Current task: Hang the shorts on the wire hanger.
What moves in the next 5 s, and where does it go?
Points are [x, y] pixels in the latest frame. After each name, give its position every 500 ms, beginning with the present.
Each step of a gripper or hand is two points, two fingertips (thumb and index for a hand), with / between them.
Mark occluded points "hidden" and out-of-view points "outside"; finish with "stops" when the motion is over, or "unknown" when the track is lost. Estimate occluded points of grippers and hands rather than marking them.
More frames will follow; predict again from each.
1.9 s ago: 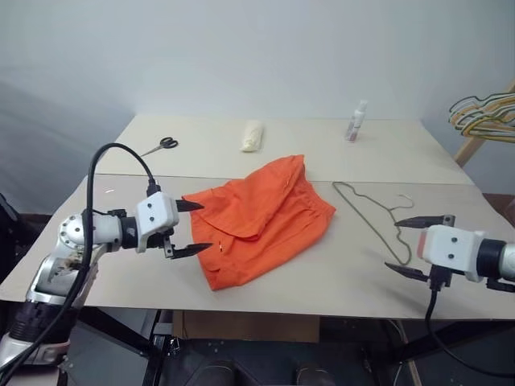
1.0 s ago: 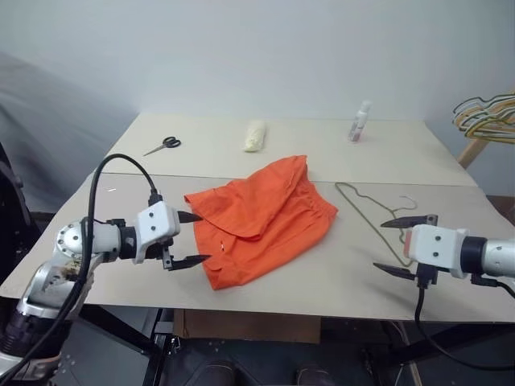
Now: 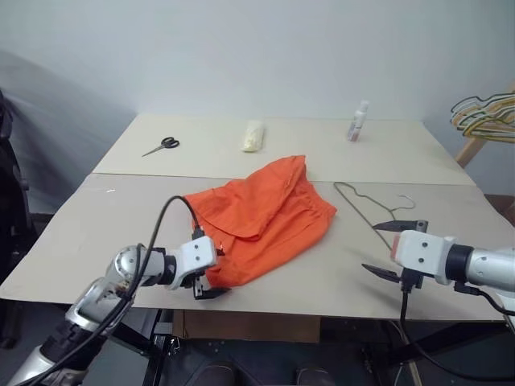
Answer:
orange shorts: [259, 220] [258, 219] [253, 217] [245, 217] [241, 216] [246, 233] [249, 180] [235, 140] [235, 221] [234, 238] [232, 240]
left gripper: [224, 254]/[232, 289] [226, 264]/[230, 280] [211, 261]/[213, 265] [192, 254]/[195, 257] [190, 252]/[193, 255] [176, 269]/[179, 273] [192, 162]/[194, 167] [153, 155]/[156, 160] [159, 282]/[161, 289] [168, 285]/[170, 304] [193, 241]/[198, 281]
right gripper: [371, 228]/[361, 265] [367, 222]/[357, 259] [348, 210]/[343, 242] [307, 207]/[309, 236] [307, 229]/[307, 234] [319, 262]/[318, 268] [314, 155]/[313, 160] [319, 156]/[318, 160] [311, 239]/[311, 246] [334, 251]/[330, 264] [375, 204]/[355, 216]

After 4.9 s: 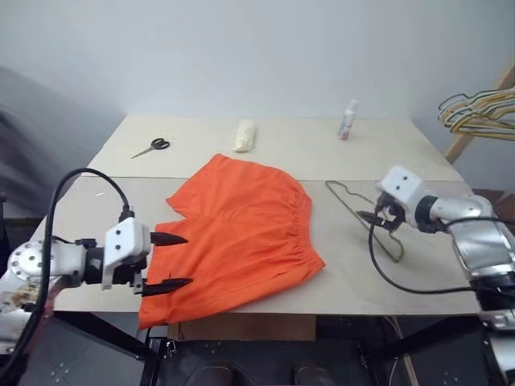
green wire hanger: [381, 216] [372, 215] [367, 215] [360, 207] [308, 173] [278, 152] [271, 143] [249, 130] [226, 116] [237, 124] [247, 122]
left gripper: [188, 240]/[193, 281] [213, 242]/[217, 283] [225, 241]/[229, 282] [228, 226]/[237, 264] [236, 169]/[253, 185] [246, 138]/[256, 140] [236, 130]/[239, 132] [200, 114]/[204, 115] [163, 97]/[168, 99] [178, 104]/[183, 106] [197, 124]/[206, 126]
right gripper: [376, 201]/[356, 212] [369, 217]/[350, 228] [365, 226]/[354, 234] [358, 224]/[356, 227] [317, 207]/[314, 210] [293, 194]/[290, 197] [294, 194]/[292, 199] [298, 202]/[297, 211] [303, 211]/[303, 224] [288, 217]/[288, 225] [283, 219]/[281, 222]

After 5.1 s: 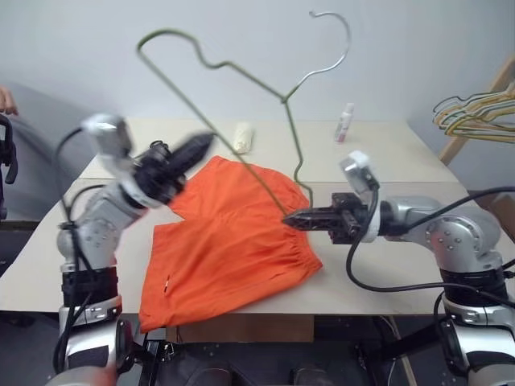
orange shorts: [232, 240] [232, 240] [232, 240] [232, 240] [232, 240] [229, 242] [214, 248] [207, 247] stops
green wire hanger: [251, 121] [338, 195] [377, 243] [373, 243] [368, 243] [355, 254] [340, 256] [324, 250] [330, 246] [329, 252] [320, 246]
left gripper: [204, 133]/[215, 135] [234, 216]/[243, 249] [237, 232]/[241, 268] [237, 233]/[240, 269] [236, 234]/[239, 270] [236, 235]/[239, 272] [234, 238]/[238, 274] [232, 238]/[236, 274] [232, 247]/[236, 282] [236, 258]/[239, 292] [238, 261]/[240, 297]
right gripper: [283, 218]/[282, 221] [350, 257]/[348, 260] [388, 299]/[386, 302] [381, 296]/[380, 300] [375, 294]/[374, 297] [368, 303]/[367, 307] [362, 313]/[362, 316] [353, 307]/[352, 310] [357, 300]/[356, 303] [362, 310]/[361, 313] [350, 302]/[349, 305]
human hand: [11, 106]/[18, 114] [2, 77]/[6, 84] [1, 97]/[3, 103] [5, 96]/[8, 103] [9, 95]/[12, 102] [15, 105]/[18, 117] [35, 129]/[41, 141] [44, 145]/[50, 157] [47, 148]/[53, 159] stops

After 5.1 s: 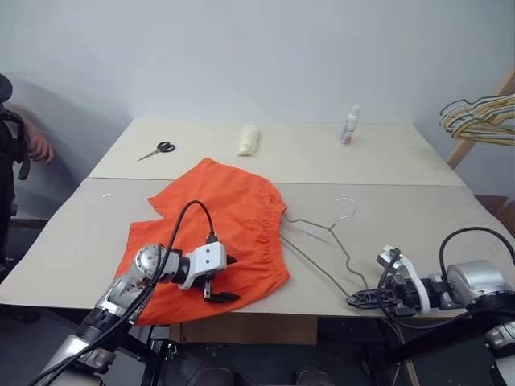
green wire hanger: [318, 244] [310, 227] [304, 209] [299, 202] [286, 193] [270, 190] [266, 195] [265, 198] [262, 199] stops
left gripper: [238, 261]/[241, 298] [240, 262]/[243, 299] [242, 262]/[245, 300] [242, 199]/[249, 236] [238, 146]/[238, 185] [237, 152]/[227, 185] [230, 168]/[226, 183] [225, 175]/[223, 181] [231, 173]/[224, 191] [229, 176]/[225, 194] [226, 190]/[224, 193]
right gripper: [347, 299]/[346, 302] [332, 278]/[331, 281] [319, 257]/[318, 260] [315, 259]/[315, 262] [315, 248]/[314, 251] [311, 240]/[310, 243] [310, 240]/[309, 243] [310, 237]/[309, 240] [306, 236]/[305, 239] stops
human hand: [47, 148]/[53, 159] [42, 149]/[47, 161] [39, 150]/[43, 163] [41, 150]/[45, 162] [37, 150]/[41, 162] [34, 149]/[37, 162] [37, 129]/[43, 142] [31, 150]/[35, 163] [31, 140]/[35, 153] outside outside

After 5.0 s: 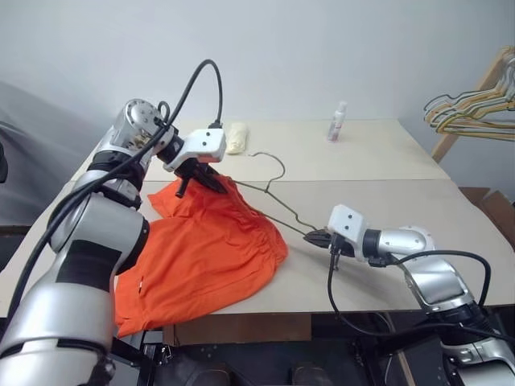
orange shorts: [200, 250] [200, 249] [196, 247] [197, 245] [196, 245] [245, 244] [253, 254] [260, 252] [268, 243] stops
green wire hanger: [259, 201] [262, 185] [263, 170] [261, 166] [262, 163] [262, 153] [255, 179] [254, 184] [255, 183] [258, 188] [262, 190]
left gripper: [226, 190]/[224, 193] [229, 179]/[228, 183] [227, 169]/[226, 173] [224, 166]/[223, 170] [226, 166]/[224, 169] [225, 162]/[224, 165] [219, 181]/[217, 184] [217, 184]/[215, 187] [215, 180]/[214, 183] [218, 177]/[217, 181] [223, 176]/[222, 180]
right gripper: [304, 236]/[303, 239] [312, 216]/[303, 233] [323, 240]/[310, 251] [276, 259]/[263, 266] [266, 257]/[264, 261] [326, 237]/[324, 240] [334, 232]/[333, 235] [339, 223]/[338, 227] [341, 199]/[340, 203] [327, 182]/[327, 187] [311, 188]/[310, 195]

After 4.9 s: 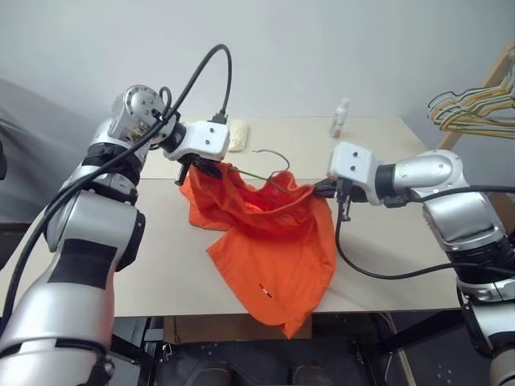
orange shorts: [267, 241] [269, 243] [269, 243] [299, 239] [350, 234] [400, 228] [436, 222] [456, 223] [468, 224] [467, 224] [461, 229]
green wire hanger: [262, 190] [264, 189] [270, 186] [319, 185] [397, 184] [475, 183] hidden hidden hidden hidden hidden
left gripper: [223, 175]/[221, 179] [224, 178]/[223, 181] [231, 179]/[229, 182] [233, 171]/[235, 181] [233, 158]/[241, 176] [234, 144]/[247, 172] [242, 130]/[259, 161] [248, 121]/[267, 154] [251, 117]/[271, 152] [257, 129]/[274, 167] [262, 135]/[277, 175]
right gripper: [311, 187]/[311, 191] [310, 191]/[306, 207] [314, 192]/[302, 211] [342, 200]/[337, 205] [400, 198]/[396, 203] [458, 195]/[456, 201] outside outside outside outside outside

